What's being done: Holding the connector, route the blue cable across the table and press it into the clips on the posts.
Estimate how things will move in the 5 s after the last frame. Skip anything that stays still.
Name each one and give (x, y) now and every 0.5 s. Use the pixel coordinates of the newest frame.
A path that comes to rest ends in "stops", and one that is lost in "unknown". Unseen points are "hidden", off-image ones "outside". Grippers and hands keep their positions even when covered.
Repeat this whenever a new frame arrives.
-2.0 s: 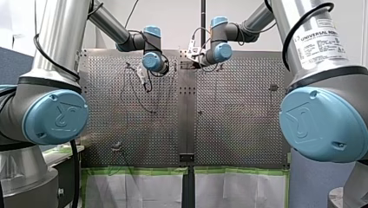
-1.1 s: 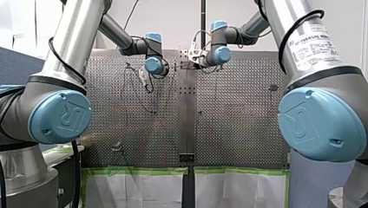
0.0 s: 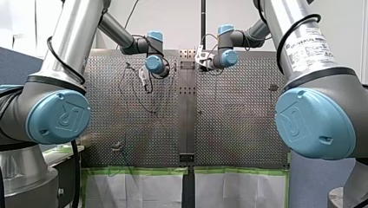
robot's left gripper: (166, 71) (165, 71) (167, 62) (177, 54) (189, 59) (189, 56) (190, 60) (190, 57) (191, 65) stops
robot's right gripper: (201, 67) (203, 64) (204, 64) stops

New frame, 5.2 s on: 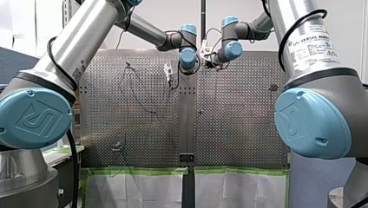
thin blue cable: (147, 109) (148, 109) (149, 110) (150, 110) (152, 110) (153, 109) (154, 109) (155, 109) stops
robot's left gripper: (189, 69) (189, 77) (190, 85) (189, 93) (188, 101) (186, 122) (191, 117) (191, 115) stops
robot's right gripper: (207, 64) (210, 75) (212, 85) (213, 93) (215, 102) (216, 107) (217, 111) (219, 111) (221, 113) (225, 110) (228, 109)

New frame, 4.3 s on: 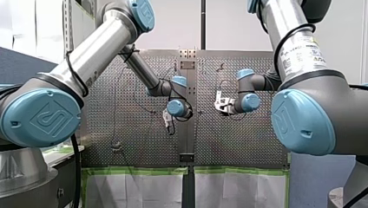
robot's left gripper: (190, 112) (189, 114) (190, 113) (190, 115) (192, 109) (203, 111) (211, 107) (213, 117) (215, 110) stops
robot's right gripper: (223, 111) (227, 110) (230, 109) (230, 109) (230, 110) (234, 110) (238, 110) stops

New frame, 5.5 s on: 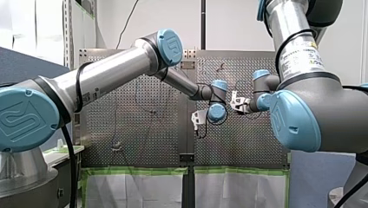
thin blue cable: (159, 102) (159, 102) (159, 101) (160, 100) (161, 97) (163, 94) stops
robot's left gripper: (214, 116) (215, 115) (213, 109) (215, 98) (217, 84) (214, 63) (209, 69) (210, 68) (210, 76) (212, 78) (212, 79)
robot's right gripper: (238, 110) (236, 110) (235, 108) (236, 93) (236, 77) (237, 61) (237, 66) (237, 63) (240, 64) stops

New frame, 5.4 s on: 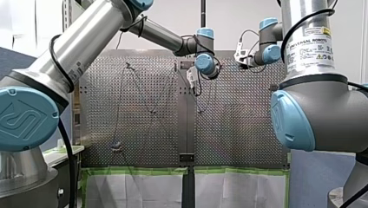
robot's left gripper: (214, 72) (217, 62) (209, 52) (206, 48) (208, 74) (207, 102) (204, 121) (198, 128) (190, 135) (184, 138) (184, 138)

